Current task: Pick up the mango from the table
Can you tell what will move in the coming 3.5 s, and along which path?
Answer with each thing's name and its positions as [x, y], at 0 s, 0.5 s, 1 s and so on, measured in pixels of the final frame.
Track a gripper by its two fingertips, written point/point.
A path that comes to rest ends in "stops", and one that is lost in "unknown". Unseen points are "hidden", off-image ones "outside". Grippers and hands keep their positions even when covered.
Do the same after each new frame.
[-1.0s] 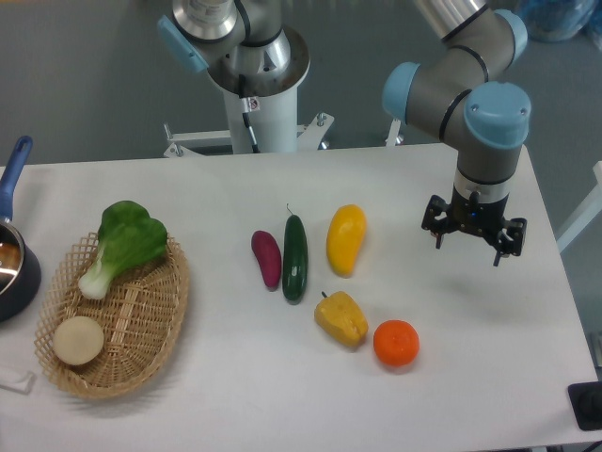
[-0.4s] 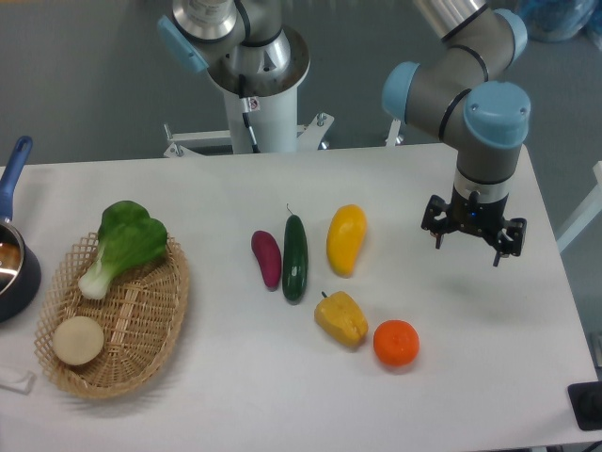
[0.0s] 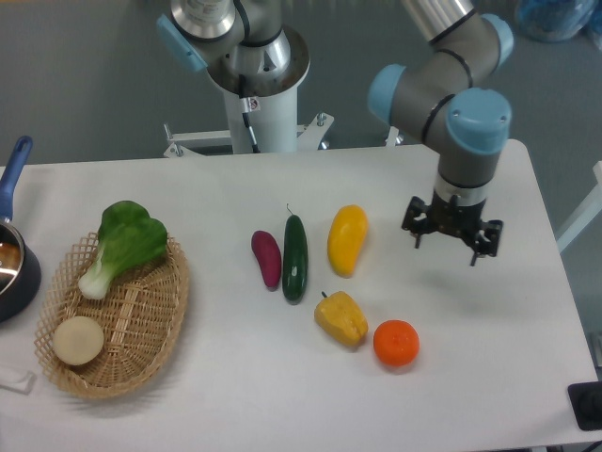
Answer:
yellow mango: [346, 239] [346, 239] [346, 239] [346, 239] [348, 240] [349, 241] [376, 250] [437, 270]
gripper: [479, 256]/[429, 242] [419, 252]/[371, 238] [380, 230]/[336, 216] [378, 234]/[333, 223] [372, 236]/[329, 225] [363, 239]/[347, 235] [390, 249]/[379, 247] [452, 267]/[443, 267]

